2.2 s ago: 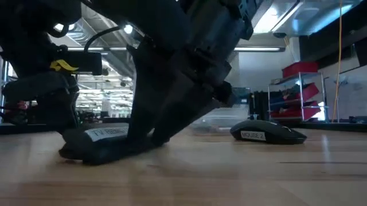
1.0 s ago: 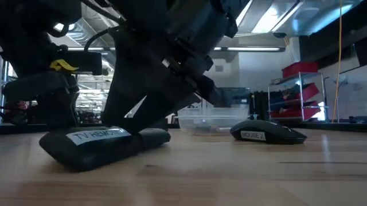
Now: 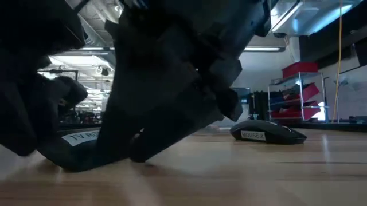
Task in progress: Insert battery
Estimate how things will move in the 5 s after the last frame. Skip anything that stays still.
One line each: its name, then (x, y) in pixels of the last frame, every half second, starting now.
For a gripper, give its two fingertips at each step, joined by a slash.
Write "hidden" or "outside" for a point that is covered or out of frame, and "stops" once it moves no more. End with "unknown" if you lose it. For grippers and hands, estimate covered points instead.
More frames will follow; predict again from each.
black TV remote: (101, 148) (101, 135) (101, 130) (100, 138) (105, 141) (112, 142) (117, 142) (121, 142) (122, 142) (122, 142) (115, 144)
left gripper: (24, 154)/(50, 149) (31, 157)/(55, 153) (36, 158)/(57, 156) (36, 158)/(58, 156) (46, 155)/(67, 154) (63, 150)/(81, 149) (74, 146)/(91, 146) (85, 136)/(98, 135) (102, 117)/(110, 114) (100, 117)/(107, 115) (90, 122)/(99, 119)
right gripper: (100, 163)/(136, 161) (99, 151)/(130, 154) (92, 137)/(123, 144) (77, 122)/(115, 129) (86, 124)/(122, 128) (109, 138)/(140, 136) (117, 120)/(143, 121) (112, 114)/(135, 116) (114, 128)/(135, 127) (113, 127)/(135, 128) (120, 120)/(142, 122)

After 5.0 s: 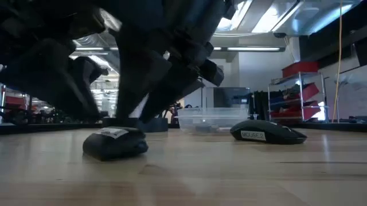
black TV remote: (115, 144) (116, 144) (125, 141) (139, 136) (140, 138) (136, 141) (136, 141) (136, 141) (134, 141) (136, 141) (139, 138)
left gripper: (90, 122)/(99, 119) (45, 150)/(65, 149) (74, 150)/(90, 149) (99, 141)/(110, 141) (109, 134)/(116, 128) (110, 121)/(115, 116) (105, 120)/(110, 116) (105, 133)/(111, 127) (100, 139)/(109, 132) (93, 139)/(104, 132) (92, 143)/(99, 133)
right gripper: (120, 120)/(142, 122) (141, 117)/(160, 117) (143, 117)/(162, 116) (151, 111)/(168, 110) (138, 91)/(156, 96) (122, 98)/(144, 106) (134, 130)/(153, 130) (120, 128)/(136, 130) (120, 130)/(132, 128) (130, 153)/(143, 140) (149, 153)/(162, 140)

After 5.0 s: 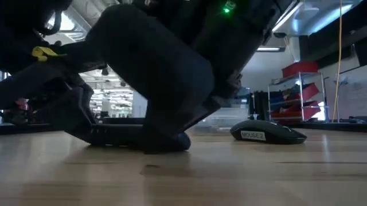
black TV remote: (139, 138) (227, 119) (311, 120) (357, 119) (328, 128) (317, 131) stops
black computer mouse: (267, 133) (267, 133) (267, 133) (267, 133) (267, 133) (267, 133) (266, 128) (262, 124) (238, 121) (176, 108) (161, 119)
left gripper: (92, 143)/(99, 133) (95, 130)/(102, 126) (98, 128)/(104, 123) (104, 123)/(109, 118) (106, 122)/(110, 118) (104, 123)/(109, 118) (104, 122)/(108, 118) (102, 122)/(107, 118) (98, 115)/(105, 111) (106, 95)/(111, 90) (110, 95)/(114, 92)
right gripper: (149, 153)/(162, 140) (255, 123)/(270, 114) outside outside (324, 129)/(343, 131) (282, 93)/(299, 105) (266, 110)/(281, 114) (259, 136)/(273, 128) (240, 132)/(259, 122) (192, 113)/(213, 106) (190, 95)/(204, 93)

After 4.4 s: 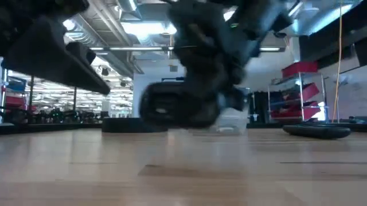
black computer mouse: (179, 106) (164, 117) (149, 127) (146, 129) (151, 129) stops
clear plastic container: (213, 121) (213, 121) (213, 121) (213, 121) (212, 121) (208, 121) (206, 121) (205, 121) (204, 121) (203, 121) (210, 121)
black and silver battery: (203, 129) (203, 129) (203, 129) (203, 129) (202, 129) (199, 129) (197, 129) (197, 129) (195, 129) (193, 122) (188, 89)
left gripper: (106, 94)/(110, 90) (109, 95)/(114, 91) (113, 95)/(117, 93) (116, 123)/(122, 118) (121, 130)/(130, 124) (120, 131)/(130, 125) stops
right gripper: (192, 117)/(215, 109) (190, 98)/(206, 96) (188, 79)/(197, 83) (213, 107)/(220, 107) (221, 127)/(230, 126) (216, 127)/(227, 127) (211, 128)/(222, 128) (204, 128)/(212, 127) (199, 128)/(204, 126) (196, 121)/(201, 120) (192, 91)/(197, 89)

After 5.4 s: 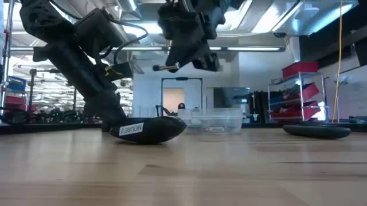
black computer mouse: (149, 130) (149, 130) (153, 128) (155, 126) (155, 121) (156, 121) (163, 125) (169, 126) (173, 129) (179, 128) (186, 127)
black and silver battery: (166, 67) (168, 101) (174, 111) (178, 118) (172, 115) (171, 116) (174, 117) (181, 116) (185, 119) (192, 119) (198, 119)
left gripper: (118, 132)/(128, 126) (110, 132)/(120, 127) (116, 126)/(125, 120) (120, 121)/(128, 114) (126, 119)/(133, 110) (126, 105)/(131, 102) (136, 114)/(140, 109) (132, 121)/(139, 117) (142, 120)/(149, 115) (148, 116)/(154, 112) (155, 113)/(160, 108)
right gripper: (169, 69)/(174, 71) (171, 102)/(177, 105) (176, 113)/(183, 114) (179, 122)/(187, 121) (174, 120)/(181, 119) (173, 120)/(179, 119) (176, 121)/(183, 120) (182, 118)/(189, 117) (186, 121)/(193, 120) (193, 122)/(200, 121) (200, 123)/(207, 121)

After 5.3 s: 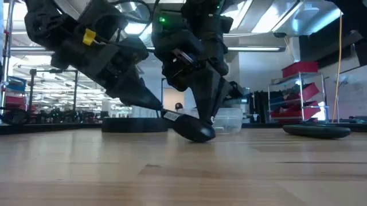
black computer mouse: (189, 126) (196, 128) (197, 124) (206, 124) (203, 123) (200, 126) (197, 130) (193, 131) stops
black and silver battery: (202, 118) (208, 118) (210, 117) (221, 119) (222, 120) (221, 115) (220, 107) (214, 110) (206, 116) (244, 122) (246, 127)
left gripper: (159, 110)/(163, 106) (165, 120)/(170, 115) (171, 94)/(175, 88) (169, 112)/(174, 109) (158, 113)/(163, 108) (151, 98)/(155, 93) (147, 79)/(152, 74) (150, 82)/(154, 78) (153, 91)/(157, 86) (142, 118)/(147, 104) (147, 126)/(154, 98)
right gripper: (205, 123)/(211, 121) (209, 121)/(216, 120) (212, 121)/(219, 119) (224, 122)/(230, 120) (225, 123)/(232, 121) (225, 118)/(232, 116) (227, 109)/(233, 107) (222, 113)/(229, 110) (216, 121)/(223, 117) (251, 124)/(257, 121) (252, 129)/(258, 127)

